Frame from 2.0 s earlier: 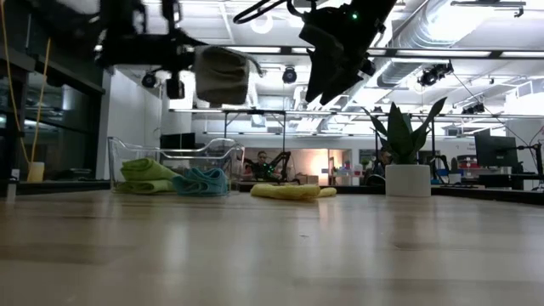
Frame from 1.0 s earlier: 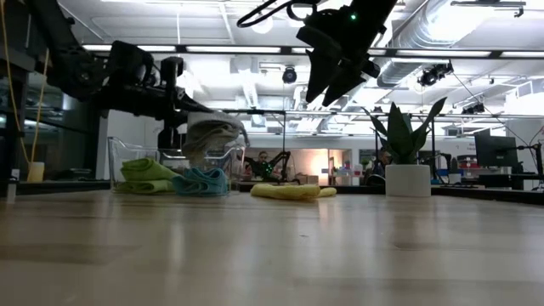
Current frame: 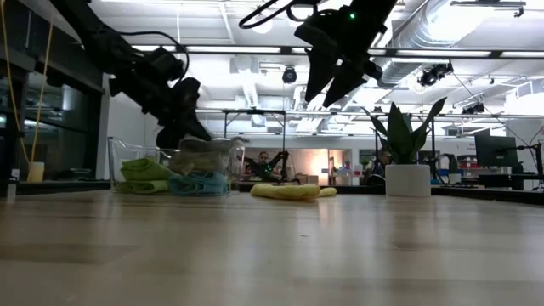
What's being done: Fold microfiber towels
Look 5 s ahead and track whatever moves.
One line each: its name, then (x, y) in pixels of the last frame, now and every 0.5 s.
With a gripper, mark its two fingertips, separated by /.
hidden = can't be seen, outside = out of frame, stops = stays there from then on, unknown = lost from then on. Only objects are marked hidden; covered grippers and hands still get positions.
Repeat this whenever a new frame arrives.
grey microfiber towel: (201, 159) (198, 161) (196, 163) (190, 167) (190, 167) (190, 167) (190, 167) (198, 168) (206, 168) stops
clear plastic bin: (176, 167) (176, 167) (176, 167) (176, 167) (176, 167) (176, 167) (176, 167) (183, 167) (190, 167) stops
robot's left gripper: (208, 139)/(208, 139) (203, 147)/(203, 146) (206, 148)/(206, 148) (195, 172)/(195, 172) (197, 152)/(197, 151) (203, 110)/(204, 108) (198, 149)/(198, 149) (184, 175)/(184, 175) (204, 170)/(204, 170) (197, 105)/(197, 105) (180, 43)/(180, 43)
robot's right gripper: (308, 102)/(324, 107) (308, 102)/(324, 107) (308, 102)/(325, 108) (308, 102)/(326, 108) (309, 103)/(327, 109) (310, 103)/(328, 109) (310, 103)/(328, 109) (310, 103)/(328, 108) (310, 103)/(328, 108) (311, 104)/(327, 109) (361, 150)/(371, 156)

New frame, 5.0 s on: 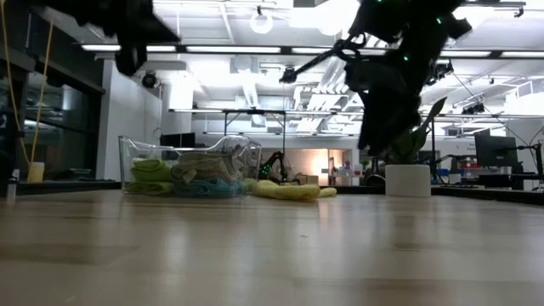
yellow microfiber towel: (291, 190) (291, 190) (291, 190) (294, 186) (301, 175) (326, 170) (354, 175) (351, 187) (349, 200) stops
robot's left gripper: (180, 43)/(180, 43) outside outside outside outside outside outside (206, 30)/(206, 30) (206, 40)/(206, 40) (210, 29)/(210, 29) (211, 29)/(211, 29)
robot's right gripper: (361, 150)/(371, 156) (314, 167)/(330, 177) (304, 181)/(318, 186) (310, 183)/(318, 185) (314, 167)/(315, 167) (315, 87)/(315, 87) (322, 115)/(322, 115) (322, 72)/(323, 95) (374, 145)/(383, 156) (375, 187)/(390, 202) (349, 150)/(360, 170)

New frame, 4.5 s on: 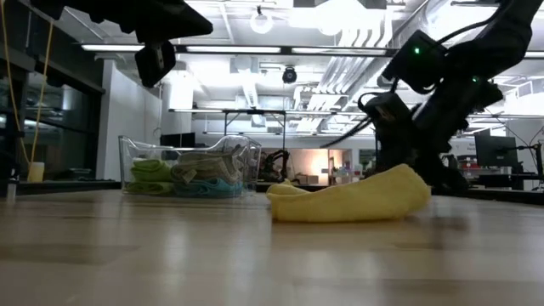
yellow microfiber towel: (349, 200) (349, 200) (349, 200) (349, 199) (348, 199) (347, 198) (347, 198) (349, 196) (352, 185) (354, 175) (349, 190)
robot's right gripper: (375, 187)/(390, 202) (349, 150)/(360, 170) (357, 132)/(364, 153) (370, 179)/(385, 195) (336, 164)/(350, 183) (339, 170)/(355, 187) (333, 179)/(347, 193) (333, 172)/(334, 172) (325, 132)/(325, 132) (326, 121)/(326, 121) (313, 88)/(324, 113)

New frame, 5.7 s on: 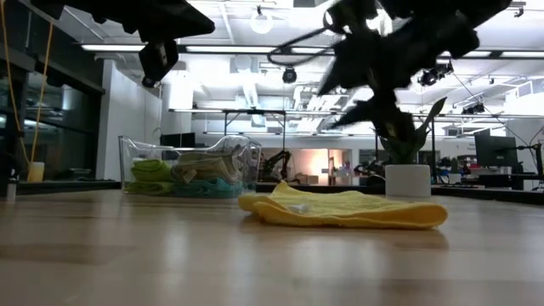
yellow microfiber towel: (342, 209) (342, 209) (342, 209) (342, 209) (343, 209) (344, 208) (346, 206) (334, 167) (328, 166) (331, 169) (333, 173)
robot's left gripper: (212, 28)/(212, 28) (202, 18)/(201, 14) (228, 84)/(218, 78) (260, 165)/(236, 179) (272, 202)/(258, 222) (262, 217)/(258, 222) (258, 220)/(258, 220) (226, 163)/(226, 163) (234, 107)/(234, 107) (233, 170)/(233, 170) (237, 163)/(227, 158)
robot's right gripper: (312, 100)/(324, 125) (435, 137)/(418, 157) (449, 195)/(414, 196) (446, 215)/(413, 211) (458, 217)/(425, 215) (445, 219)/(424, 217) (441, 224)/(440, 224) (429, 121)/(429, 121) (396, 106)/(396, 106) (402, 112)/(402, 112) (403, 113)/(403, 113)

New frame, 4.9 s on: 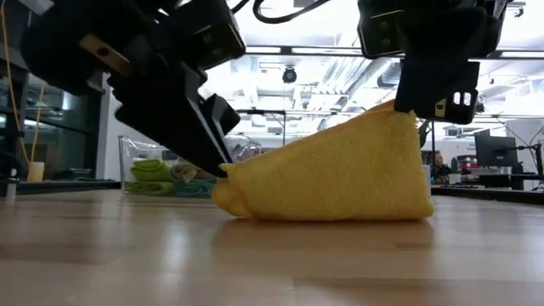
yellow microfiber towel: (333, 173) (333, 173) (333, 173) (334, 174) (334, 175) (335, 175) (335, 175) (331, 173) (327, 172) (323, 173) (322, 175)
robot's left gripper: (233, 174)/(227, 172) (240, 139)/(225, 130) (250, 125)/(238, 112) (277, 141)/(263, 124) (262, 190)/(247, 184) (242, 202)/(232, 209) (235, 200)/(235, 201) (235, 158)/(235, 158) (228, 149)/(227, 148) (227, 135)/(214, 125) (251, 129)/(235, 116)
robot's right gripper: (403, 113)/(403, 113) (404, 114)/(404, 114) (403, 115)/(403, 115) (400, 118)/(400, 118) (400, 118)/(400, 118) (400, 118)/(400, 118) (400, 118)/(400, 118) (402, 121)/(402, 121) (404, 123)/(404, 123) (402, 123)/(402, 123) (394, 125)/(394, 125)

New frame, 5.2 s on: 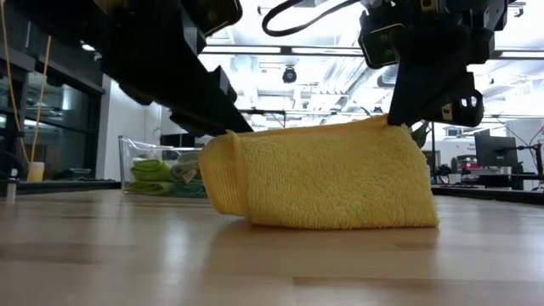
yellow microfiber towel: (321, 176) (322, 177) (321, 178) (309, 170) (301, 165) (309, 171) (317, 185) (318, 193) (320, 201) stops
robot's left gripper: (253, 139)/(241, 125) (253, 155)/(244, 138) (249, 156)/(248, 155) (226, 86)/(226, 85) (262, 104)/(262, 104) (281, 115)/(281, 115) (287, 145)/(287, 145) (289, 154)/(290, 153) (277, 125)/(282, 122) (255, 104)/(242, 102) (245, 124)/(241, 118)
robot's right gripper: (395, 126)/(395, 126) (397, 130)/(397, 130) (397, 129)/(397, 129) (396, 104)/(396, 104) (370, 136)/(370, 136) (375, 149)/(375, 149) (387, 156)/(387, 156) (391, 157)/(394, 158) (383, 151)/(408, 160) (376, 132)/(371, 142) (384, 202)/(368, 199)

